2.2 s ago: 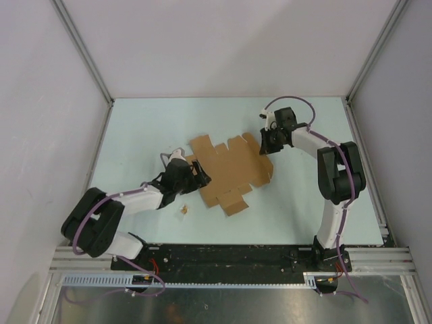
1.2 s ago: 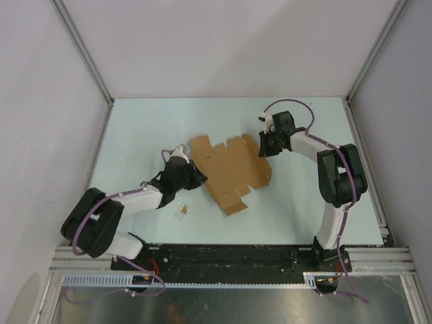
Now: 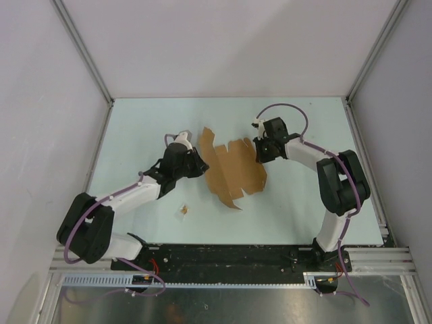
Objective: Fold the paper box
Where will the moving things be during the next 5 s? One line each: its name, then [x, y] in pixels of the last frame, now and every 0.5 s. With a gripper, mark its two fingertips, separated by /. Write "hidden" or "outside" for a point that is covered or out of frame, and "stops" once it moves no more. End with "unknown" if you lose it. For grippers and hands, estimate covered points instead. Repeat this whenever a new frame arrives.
brown cardboard box blank: [233, 168] [233, 169] [236, 170] [238, 171] [237, 174] [236, 176] [235, 177] [233, 177] [230, 180] [227, 183] [229, 183]
robot's left gripper: [207, 167]/[208, 167] [208, 165]/[209, 165] [216, 162]/[217, 162] [217, 162]/[226, 162] [211, 166]/[225, 165] [208, 167]/[226, 166] [204, 165]/[222, 165] [202, 170]/[221, 169] [203, 170]/[221, 169] [202, 171]/[220, 171] [200, 176]/[218, 176]
robot's right gripper: [257, 161]/[257, 161] [256, 163]/[256, 163] [254, 165]/[254, 165] [254, 165]/[254, 165] [252, 167]/[252, 167] [251, 168]/[251, 168] [252, 168]/[252, 168] [250, 165]/[250, 165] [243, 168]/[243, 168] [236, 172]/[236, 172] [246, 164]/[246, 164]

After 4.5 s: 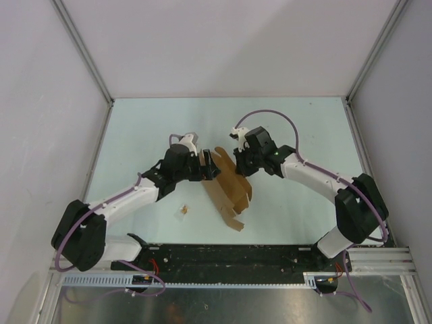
brown cardboard box blank: [227, 184] [229, 183] [230, 182] [228, 183] [226, 184] [225, 186] [225, 187] [226, 188] [231, 187] [242, 185] [242, 185]
robot's left gripper: [202, 172]/[220, 171] [200, 177]/[217, 176] [206, 182]/[212, 182] [210, 181]/[210, 181] [209, 182]/[209, 182] [210, 183]/[210, 183] [210, 184]/[210, 184] [210, 185]/[210, 185] [209, 186]/[210, 186] [209, 180]/[212, 180] [206, 178]/[210, 178]
robot's right gripper: [237, 171]/[237, 171] [247, 165]/[247, 165] [249, 163]/[249, 163] [247, 167]/[247, 167] [239, 169]/[239, 169] [227, 178]/[228, 178] [225, 180]/[226, 179] [224, 181]/[236, 173] [233, 155]/[250, 149] [237, 157]/[240, 156] [243, 179]/[243, 179]

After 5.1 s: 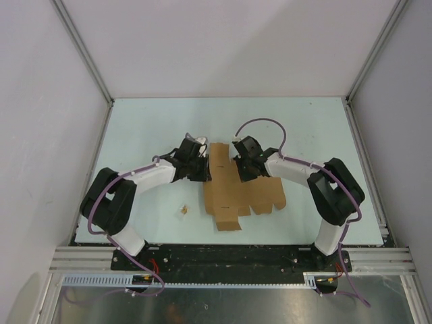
robot's left gripper: [206, 179]/[210, 179] [204, 179]/[215, 179] [207, 176]/[218, 177] [210, 177]/[221, 178] [217, 178]/[223, 178] [222, 178]/[227, 179] [208, 175]/[222, 177] [181, 180]/[190, 178] [185, 182]/[193, 181] [193, 182]/[201, 182] [201, 180]/[209, 180]

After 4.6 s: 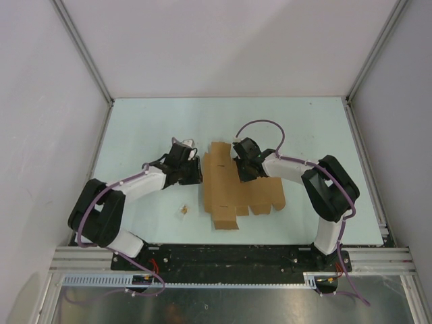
robot's left gripper: [195, 181]/[203, 180] [202, 179]/[210, 179] [209, 178]/[216, 178] [198, 184]/[206, 185] [190, 183]/[198, 183] [162, 166]/[169, 163] [125, 159]/[132, 154] [121, 163]/[128, 159] stops
robot's right gripper: [243, 179]/[243, 179] [243, 179]/[243, 179] [243, 180]/[243, 180] [237, 176]/[244, 175] [222, 169]/[231, 167] [209, 169]/[221, 166] [193, 174]/[209, 168] [197, 182]/[210, 175] [203, 182]/[210, 178] [208, 179]/[208, 179] [216, 175]/[216, 175]

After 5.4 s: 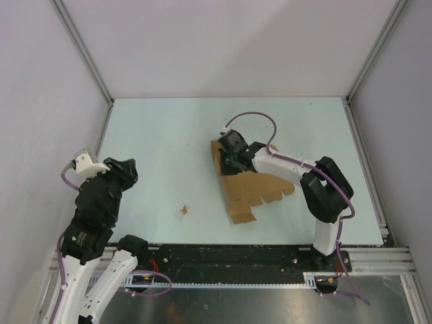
brown cardboard box blank: [250, 178] [250, 178] [251, 176] [253, 175] [255, 174] [255, 173] [256, 173] [257, 173] stops
robot's left gripper: [125, 163]/[132, 159] [129, 163]/[136, 159] [138, 162]/[146, 158] [172, 166]/[187, 164] [194, 166]/[206, 167] [200, 165]/[212, 167] [199, 167]/[211, 169] [197, 165]/[210, 167] [193, 166]/[212, 166] [190, 163]/[209, 163] [187, 163]/[206, 161]
robot's right gripper: [221, 174]/[221, 174] [224, 176]/[224, 176] [227, 173]/[227, 173] [230, 173]/[230, 173] [234, 172]/[234, 172] [235, 173]/[235, 173] [235, 172]/[236, 173] [232, 175]/[238, 175] [254, 167]/[267, 170] [269, 201]/[281, 212] [259, 207]/[268, 218]

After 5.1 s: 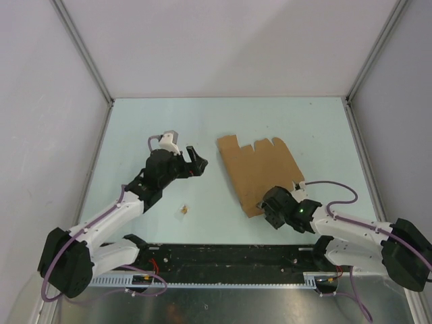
brown cardboard box blank: [260, 172] [259, 171] [249, 167] [234, 172] [231, 174] stops
robot's left gripper: [187, 163]/[206, 161] [184, 163]/[203, 161] [182, 165]/[200, 162] [183, 176]/[200, 173] [187, 187]/[200, 183] [187, 200]/[203, 194] [186, 198]/[203, 191] [172, 184]/[188, 176] [212, 166]/[222, 166] [221, 184]/[230, 185] [221, 197]/[229, 200]
robot's right gripper: [257, 205]/[266, 217] [256, 206]/[260, 211] [264, 203]/[265, 204] [264, 196]/[265, 196] [267, 184]/[278, 186] [252, 195]/[266, 205] [250, 196]/[262, 208] [271, 182]/[283, 192] [276, 190]/[287, 196] [271, 192]/[281, 196] [270, 196]/[270, 196]

